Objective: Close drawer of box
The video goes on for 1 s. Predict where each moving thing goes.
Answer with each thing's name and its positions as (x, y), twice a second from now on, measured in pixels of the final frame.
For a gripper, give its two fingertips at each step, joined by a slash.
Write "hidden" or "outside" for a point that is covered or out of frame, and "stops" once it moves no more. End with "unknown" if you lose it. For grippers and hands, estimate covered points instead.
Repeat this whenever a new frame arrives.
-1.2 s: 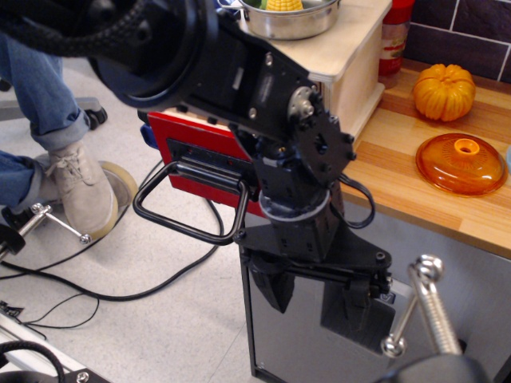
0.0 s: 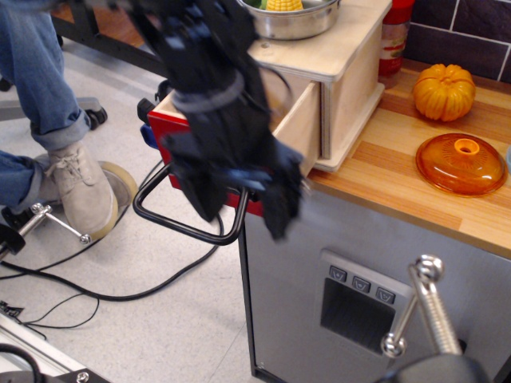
black robot gripper: (208, 221)/(278, 239) (158, 193)/(220, 210) (168, 162)/(225, 178)

